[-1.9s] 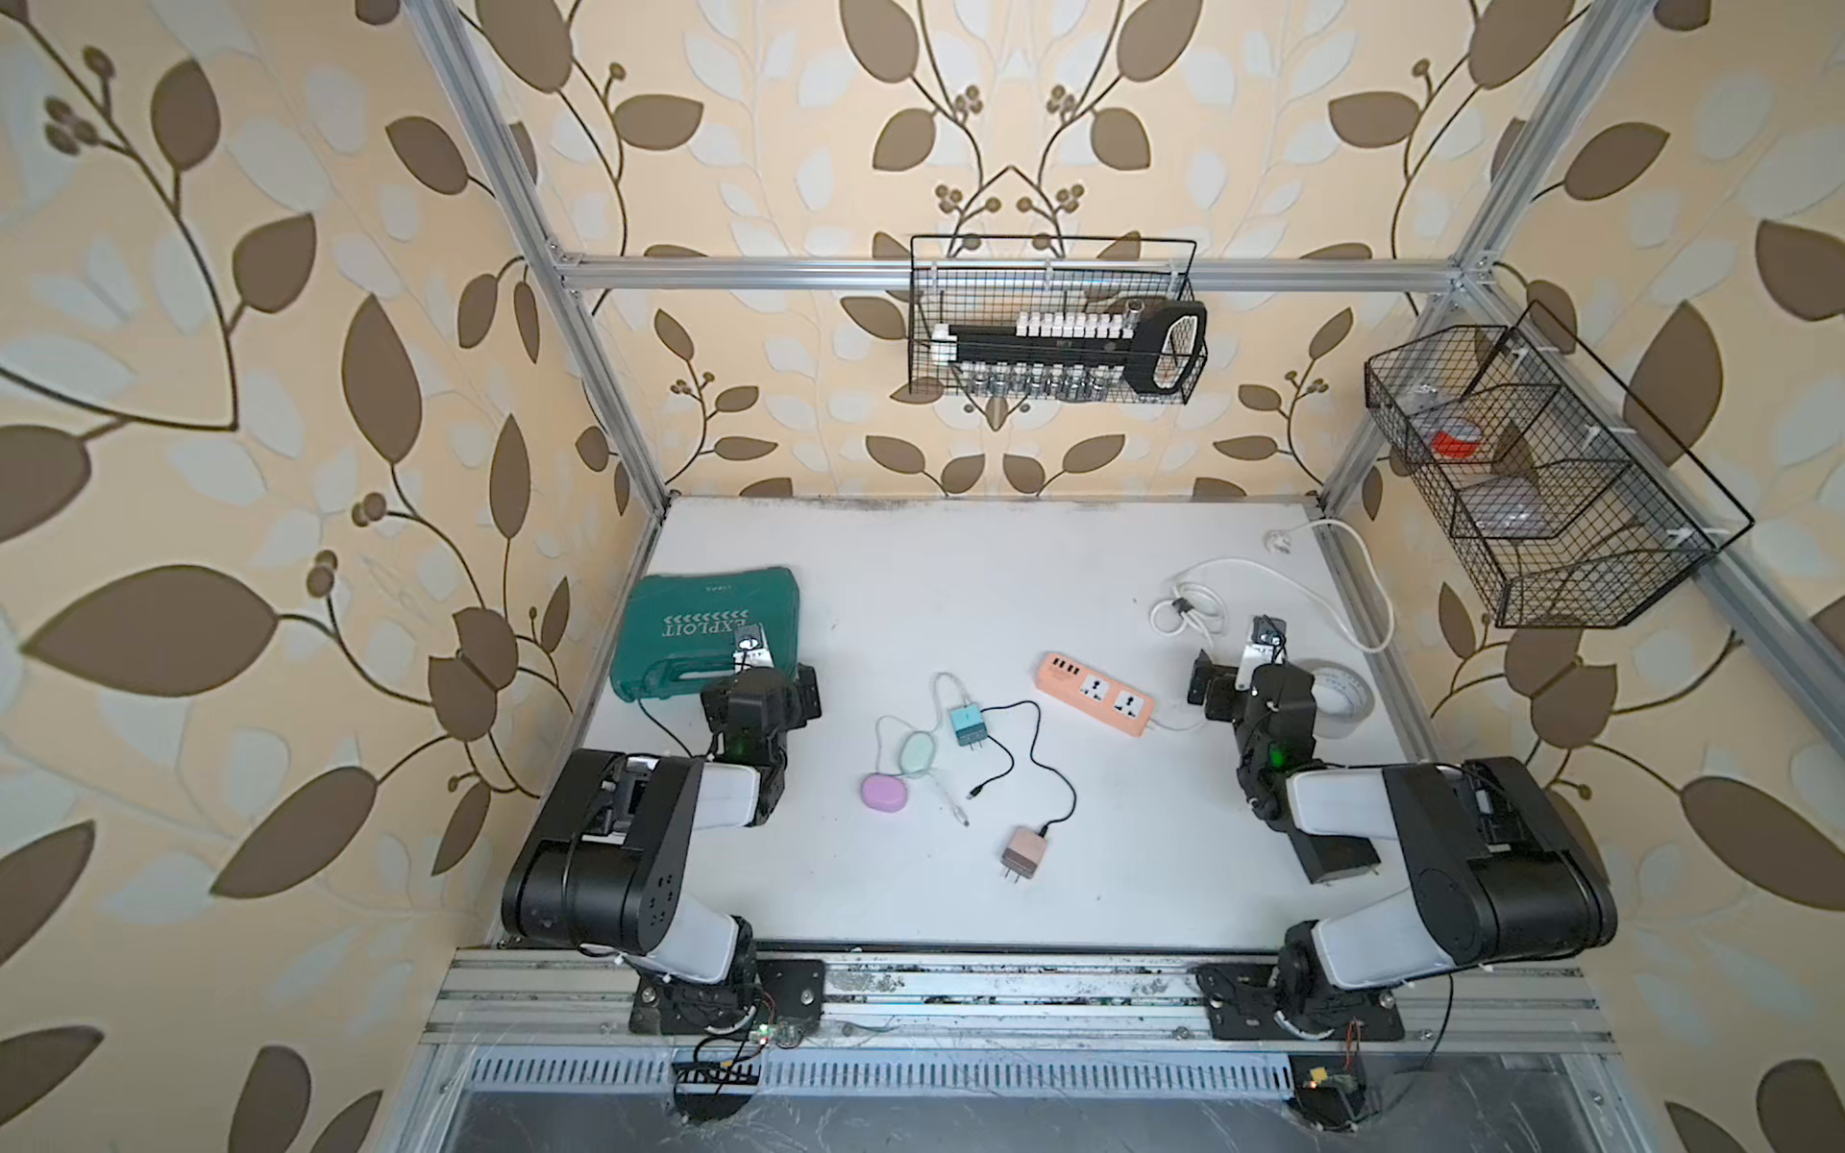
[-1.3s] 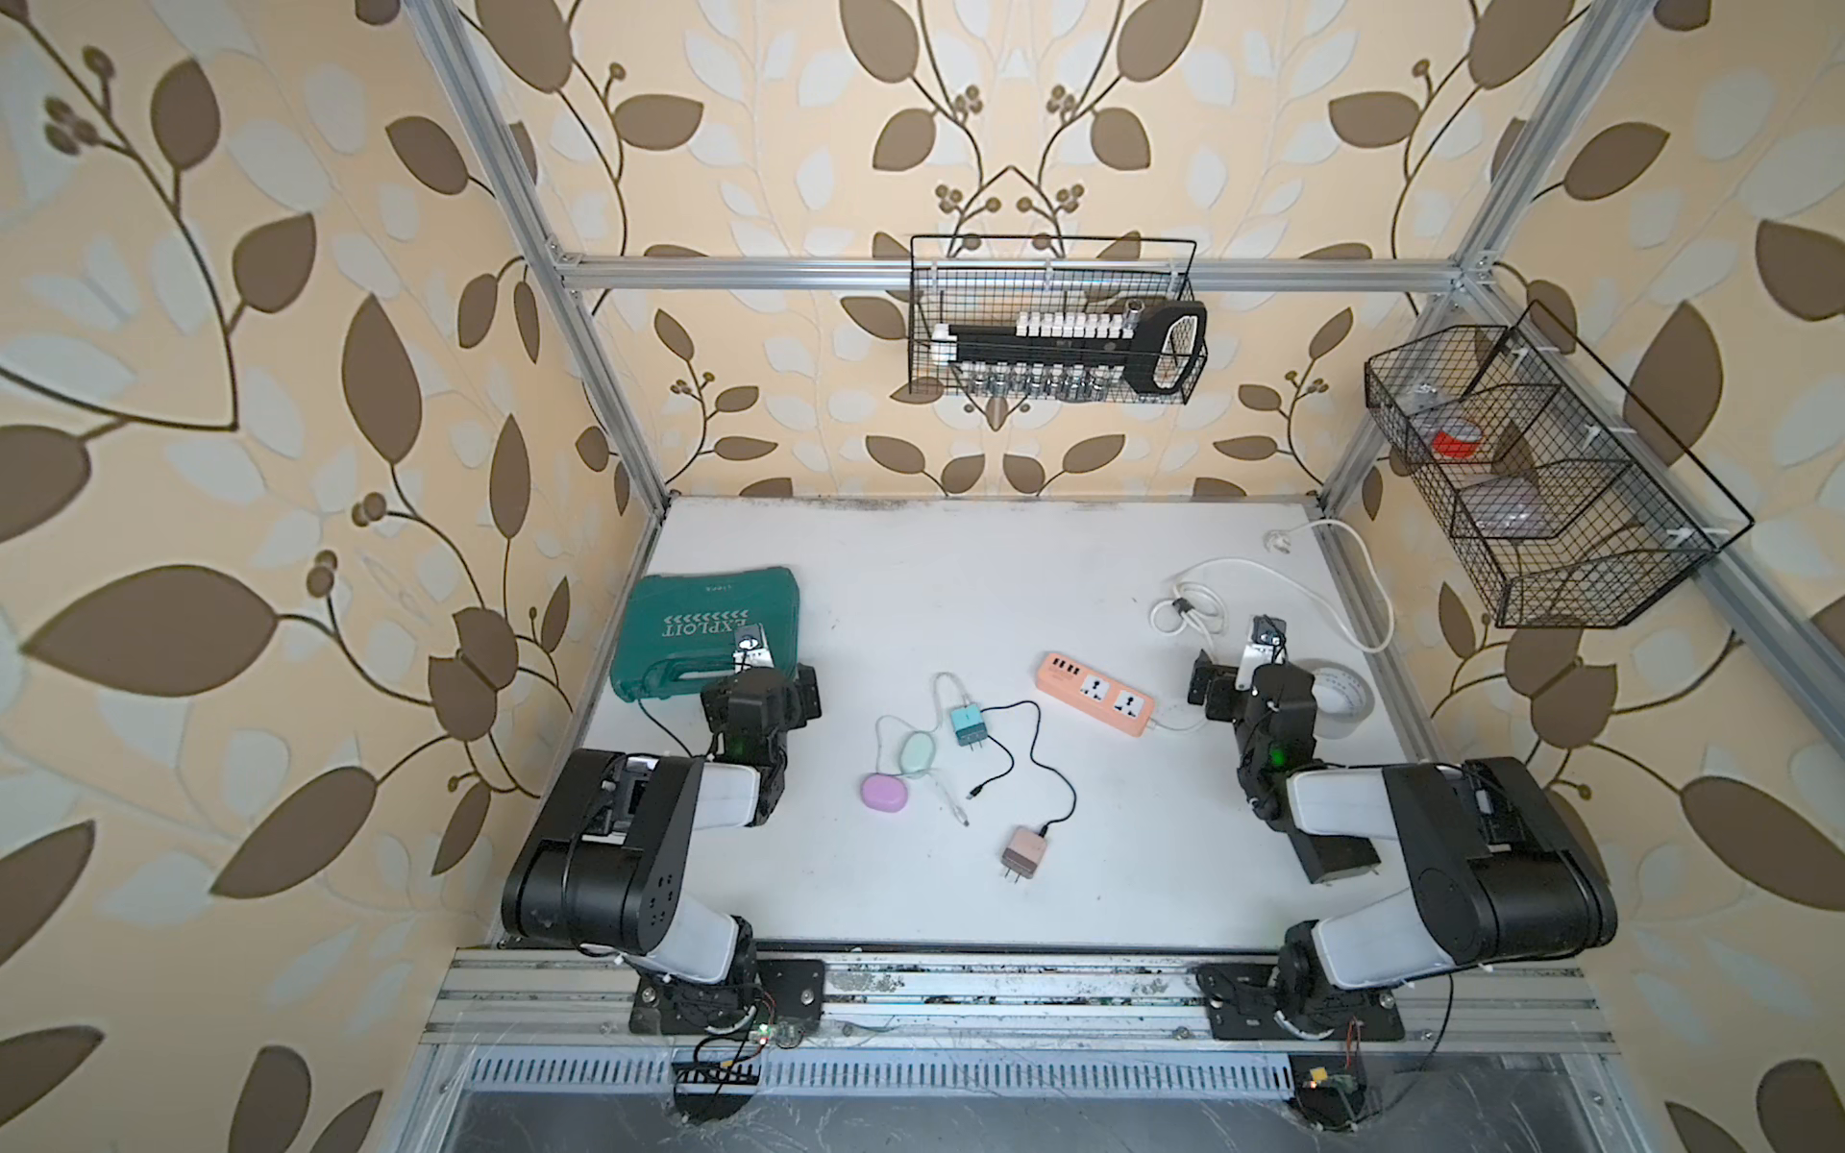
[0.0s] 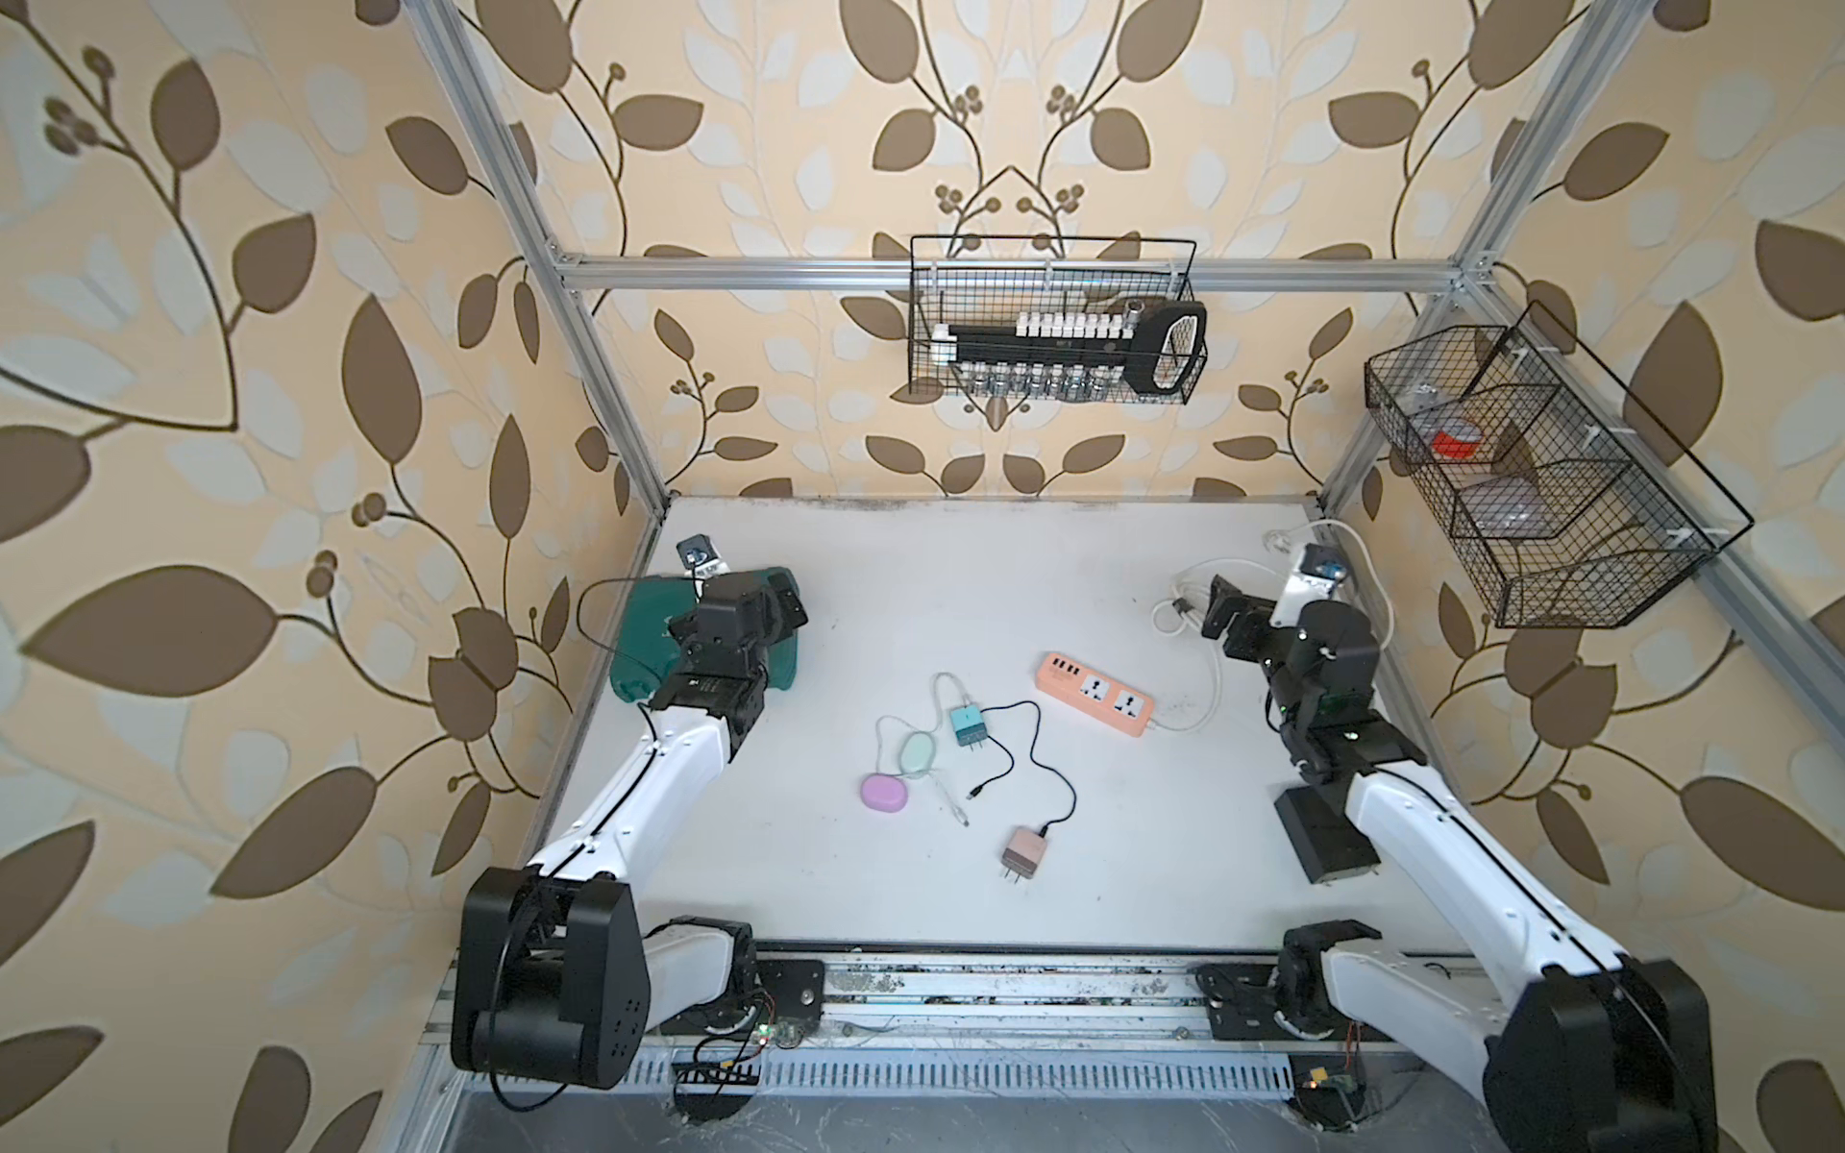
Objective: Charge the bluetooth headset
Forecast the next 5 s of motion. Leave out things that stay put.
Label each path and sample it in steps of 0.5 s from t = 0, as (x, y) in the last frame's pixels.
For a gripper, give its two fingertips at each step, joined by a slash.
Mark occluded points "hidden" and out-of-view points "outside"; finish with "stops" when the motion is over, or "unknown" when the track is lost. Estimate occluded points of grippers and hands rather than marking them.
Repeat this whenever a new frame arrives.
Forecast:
robot's left gripper: (706, 610)/(777, 580) (792, 650)/(847, 618) (895, 720)/(937, 709) (950, 823)/(1006, 830) (963, 849)/(1020, 864) (960, 852)/(1020, 872) (923, 836)/(984, 850) (980, 849)/(1040, 876) (991, 851)/(1045, 880) (1000, 854)/(1042, 878) (1009, 854)/(1038, 871)
robot's right gripper: (1219, 581)/(1295, 597) (1200, 606)/(1238, 629) (1138, 708)/(1172, 718) (1142, 743)/(1181, 755) (1138, 761)/(1176, 774) (1109, 796)/(1150, 805) (1066, 835)/(1113, 839) (1098, 791)/(1146, 805) (1109, 797)/(1156, 813) stops

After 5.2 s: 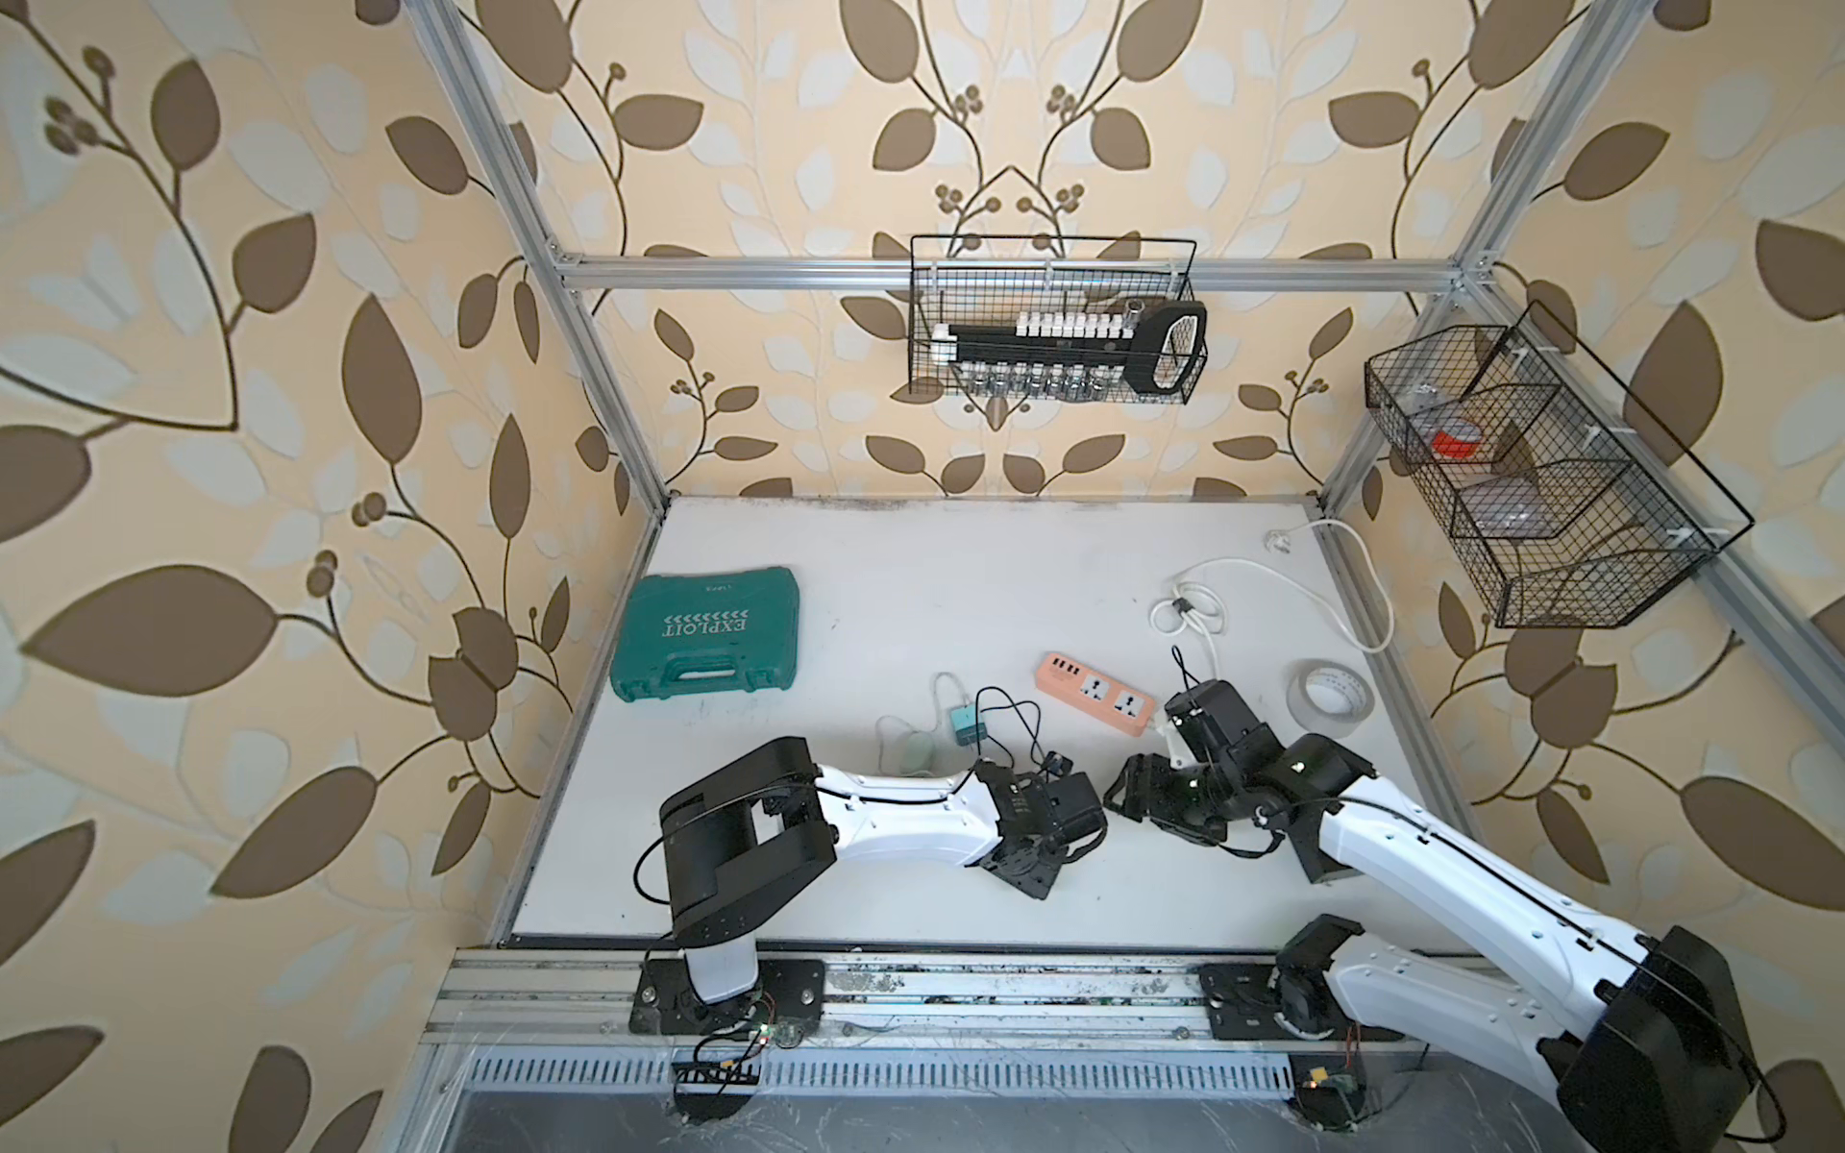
pink charger plug: hidden hidden hidden hidden hidden hidden hidden hidden (1021, 681) (1027, 608) (1034, 597)
black charging cable: (1032, 749) (1041, 747) (1034, 744) (1019, 757) (1012, 764) hidden hidden hidden (1072, 649) (1052, 634) (1025, 616)
robot's left gripper: (1009, 853)/(1037, 870) (990, 798)/(1021, 816) (984, 786)/(1014, 806) (991, 794)/(1020, 817) (994, 794)/(1024, 818) (993, 792)/(1023, 816) (997, 793)/(1026, 818) (984, 780)/(1039, 825) (914, 767)/(991, 810) stops
robot's right gripper: (1107, 803)/(1152, 819) (1092, 782)/(1131, 793) (1043, 773)/(1070, 775) (1013, 782)/(1039, 783) (1004, 790)/(1024, 791) (1004, 795)/(1015, 795) (999, 794)/(1012, 794) (1002, 789)/(1013, 788) (1020, 662)/(1033, 658) (1020, 561)/(1034, 554) (1023, 607)/(1035, 596)

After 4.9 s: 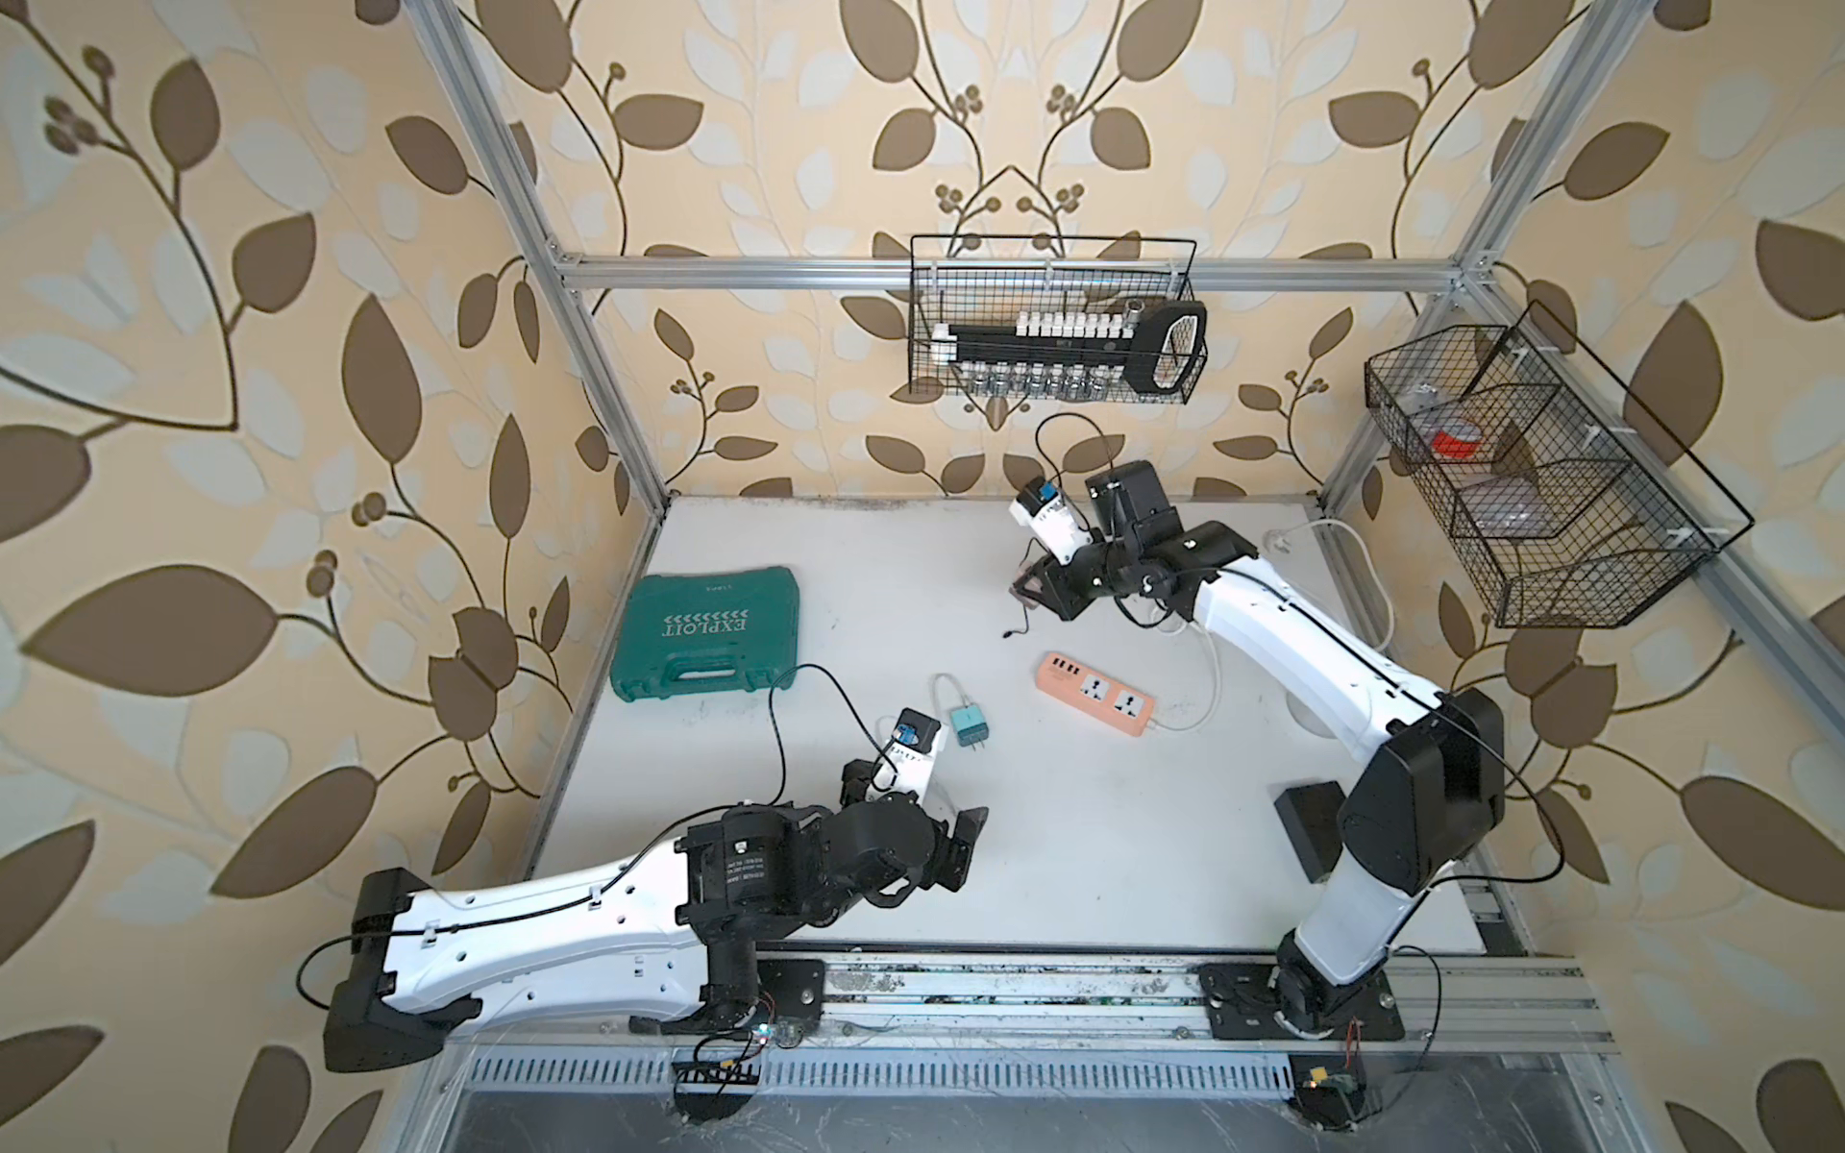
pink charger plug: (1029, 591) (1068, 636) (1104, 678) (1104, 681) (1104, 684) (1103, 685) (1099, 681) stops
black charging cable: (1023, 614) (1037, 629) (1049, 643) (1052, 643) (1054, 643) (1055, 642) (1055, 638) stops
robot's right gripper: (1019, 587)/(1031, 577) (1075, 644)/(1087, 634) (1090, 665)/(1100, 652) (1088, 677)/(1094, 664) (1089, 694)/(1094, 681) (1090, 689)/(1096, 675) (1087, 680)/(1093, 667) stops

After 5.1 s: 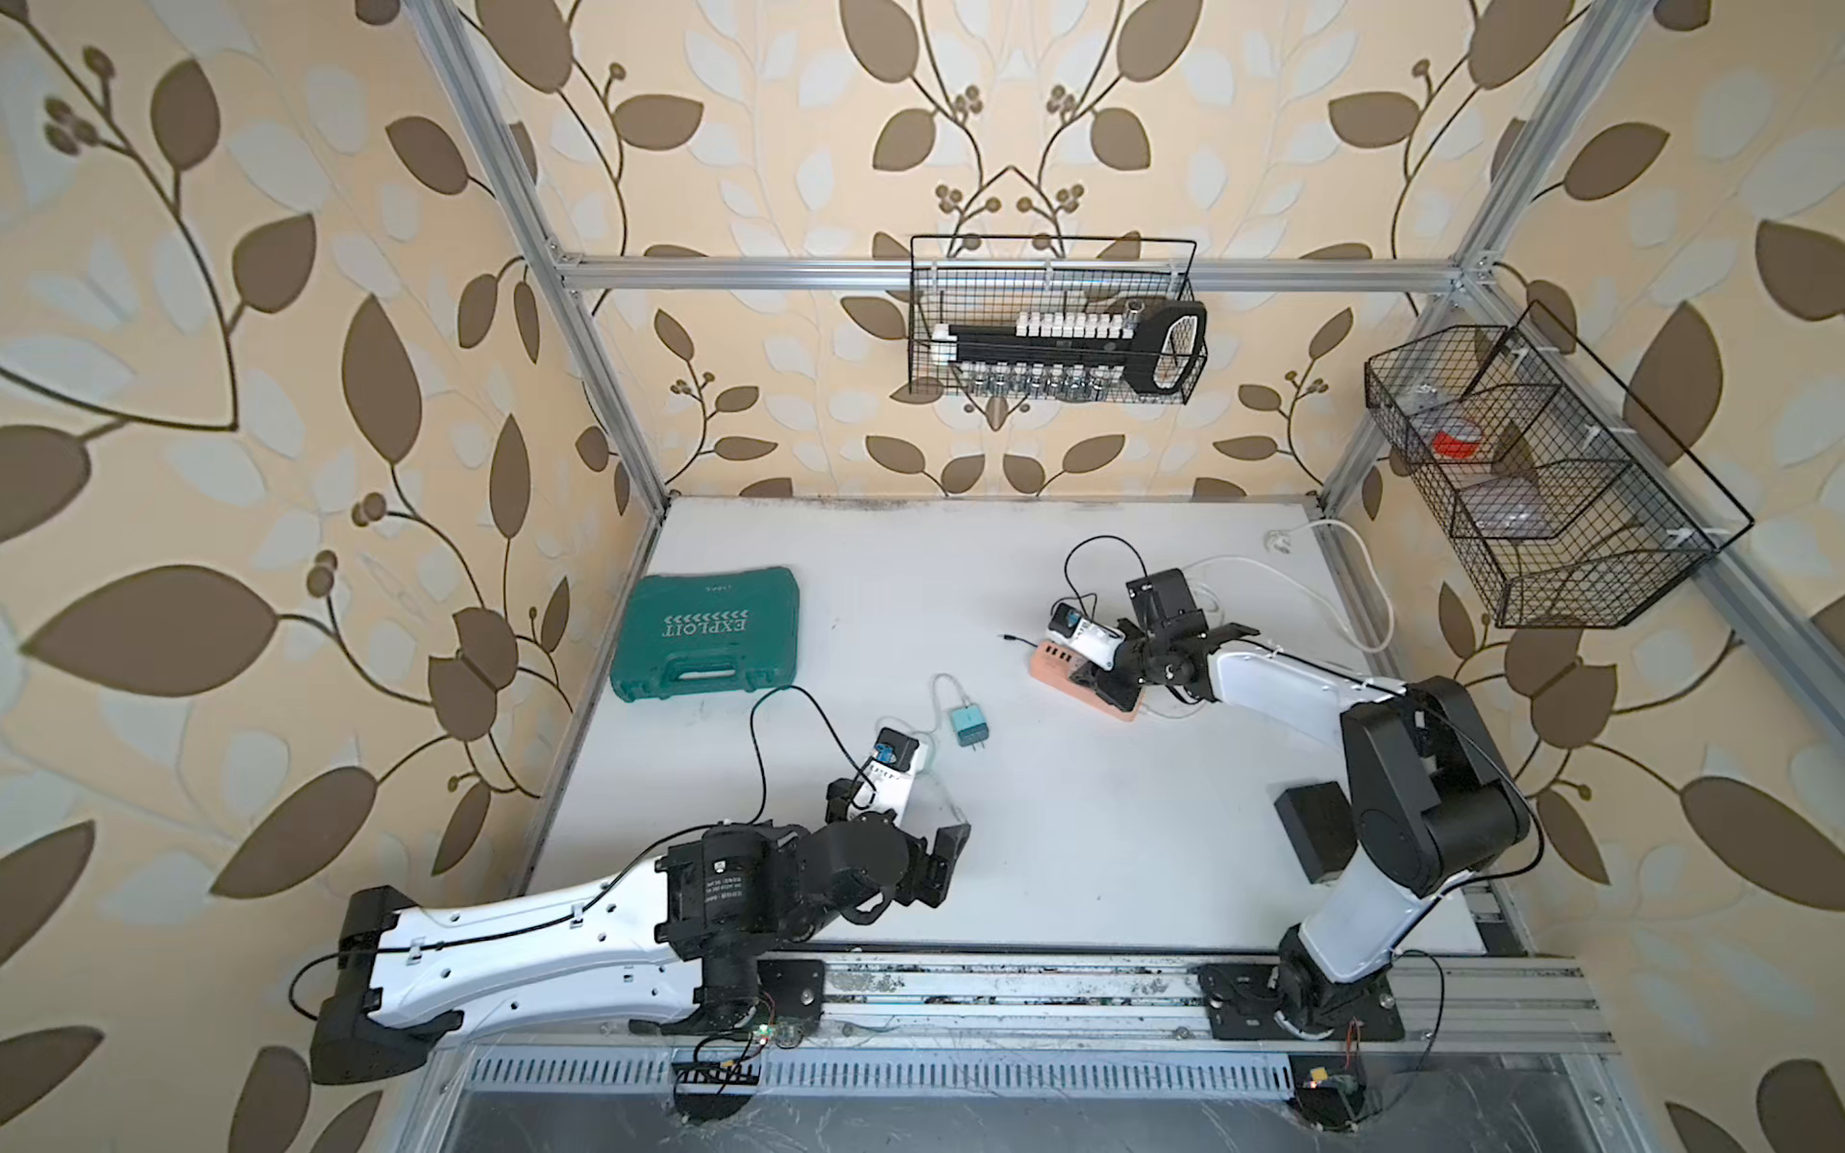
robot's left gripper: (892, 794)/(966, 831) (891, 793)/(964, 830) (888, 792)/(962, 829) (888, 792)/(962, 828) (889, 792)/(963, 830) (889, 792)/(963, 829) (885, 792)/(958, 829) (885, 792)/(958, 829) (879, 780)/(955, 814) (863, 760)/(943, 782) (857, 765)/(936, 780)
robot's right gripper: (1077, 679)/(1083, 664) (1074, 674)/(1081, 660) (1080, 673)/(1088, 659) (1089, 677)/(1097, 664) (1071, 673)/(1081, 661) (1061, 672)/(1071, 660) (1058, 670)/(1067, 658) (1059, 703)/(1098, 656) (1098, 658)/(1156, 618) (1036, 663)/(1080, 639) (982, 632)/(1020, 615)

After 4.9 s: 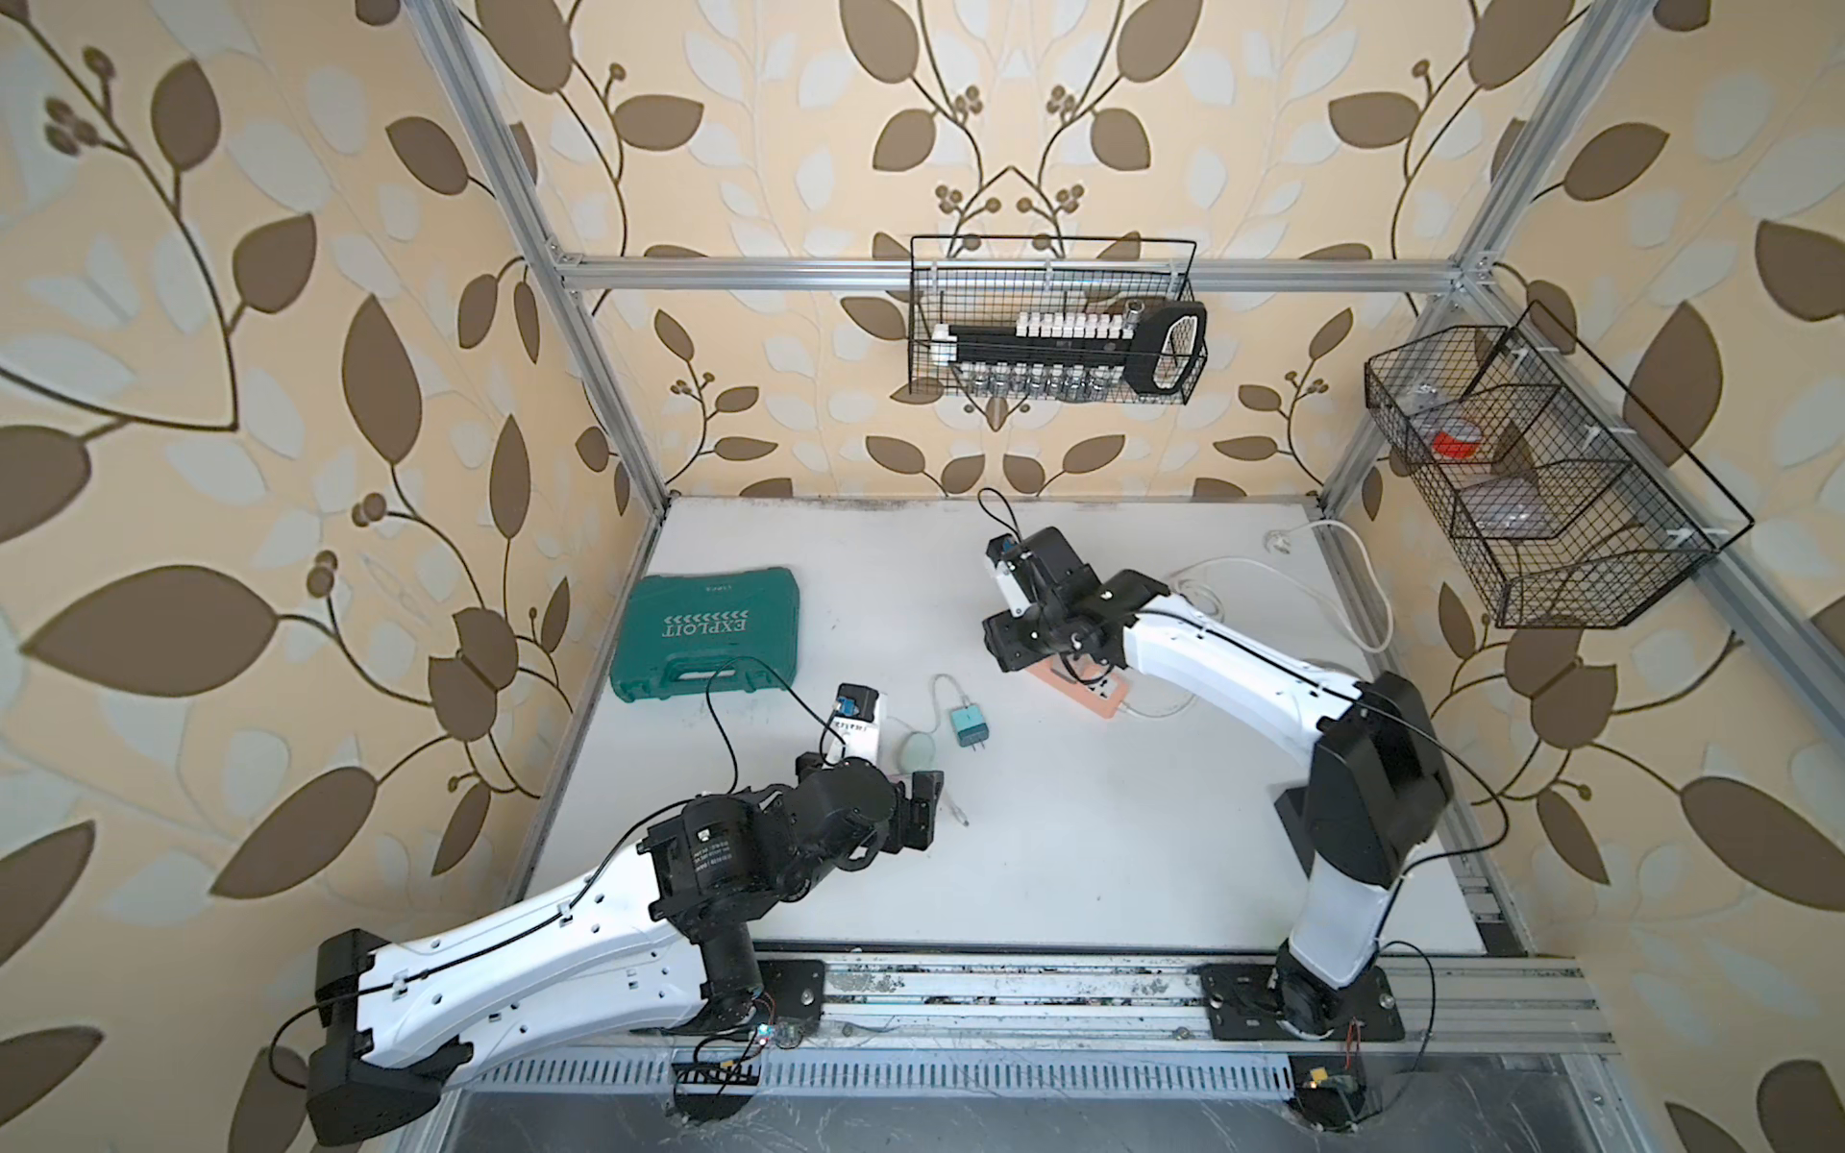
black charging cable: (1049, 605) (1056, 611) (1058, 611) (1058, 611) (1058, 611) (1056, 613) (1049, 616) (1041, 627) (1033, 659) (1026, 691) (1025, 705)
robot's left gripper: (859, 763)/(939, 778) (840, 771)/(920, 785) (836, 774)/(917, 787) (837, 775)/(917, 787) (832, 775)/(913, 786) (831, 775)/(912, 786) (831, 775)/(912, 786) (844, 762)/(924, 776) (894, 733)/(958, 740) (952, 725)/(985, 729) (972, 727)/(994, 733)
robot's right gripper: (989, 643)/(1028, 626) (1014, 609)/(1042, 593) (1005, 634)/(1024, 620) (1002, 635)/(1021, 620) (1004, 632)/(1014, 624) (994, 636)/(995, 635) (987, 608)/(988, 607) (1006, 644)/(1007, 643) (1030, 723)/(1031, 722) (1014, 736)/(1014, 735) (1000, 758)/(1000, 757)

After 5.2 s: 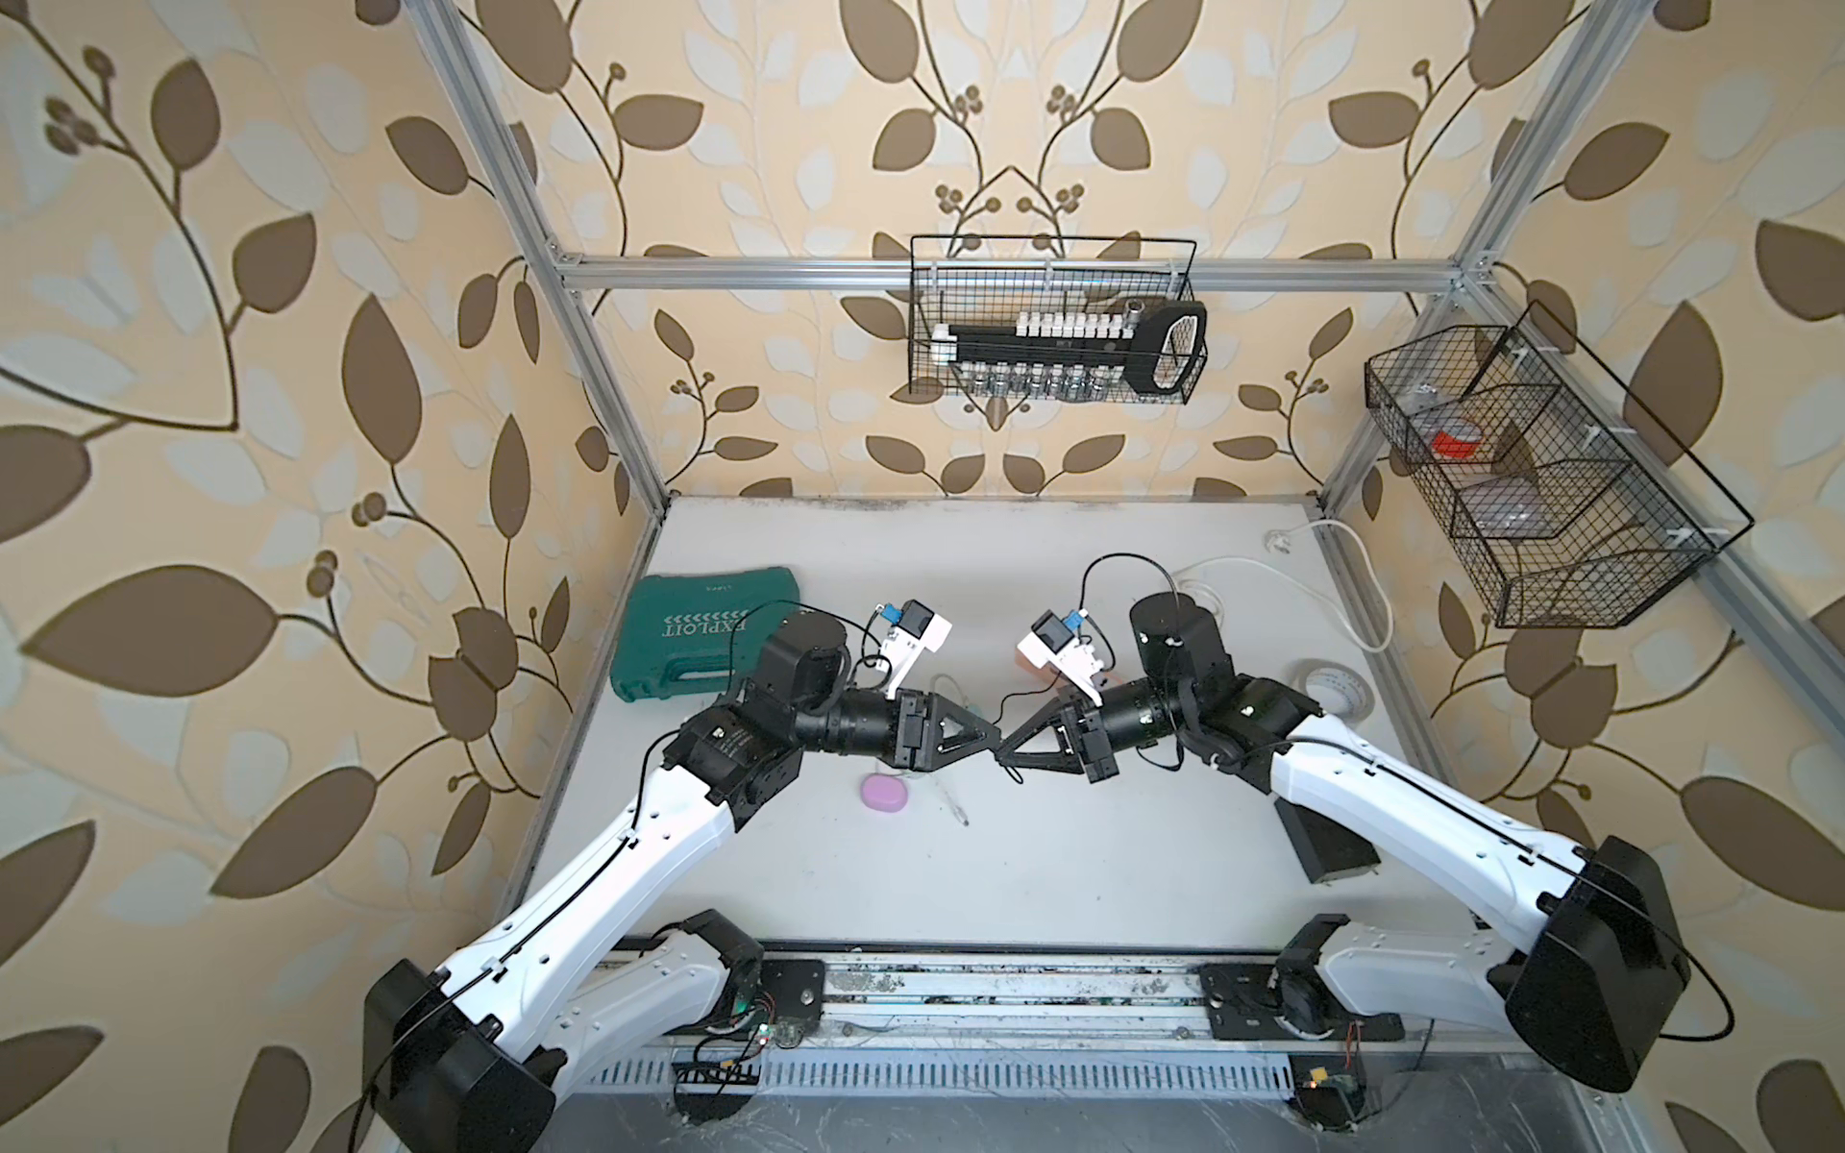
robot's left gripper: (980, 730)/(998, 735) (984, 734)/(987, 735) (981, 739)/(982, 739) (972, 730)/(973, 730) (969, 722)/(970, 723) (966, 718)/(967, 718) (963, 718)/(964, 718) (935, 721)/(971, 726) (878, 756)/(936, 746) (862, 783)/(927, 761) (874, 755)/(934, 718)
robot's right gripper: (998, 758)/(998, 757) (996, 759)/(995, 758) (996, 759)/(997, 746) (984, 763)/(992, 741) (978, 739)/(983, 722) (972, 734)/(974, 726) (968, 732)/(968, 729) (979, 729)/(980, 728) (1039, 721)/(1040, 720) (1052, 729)/(1053, 728) (1053, 737)/(1055, 736)

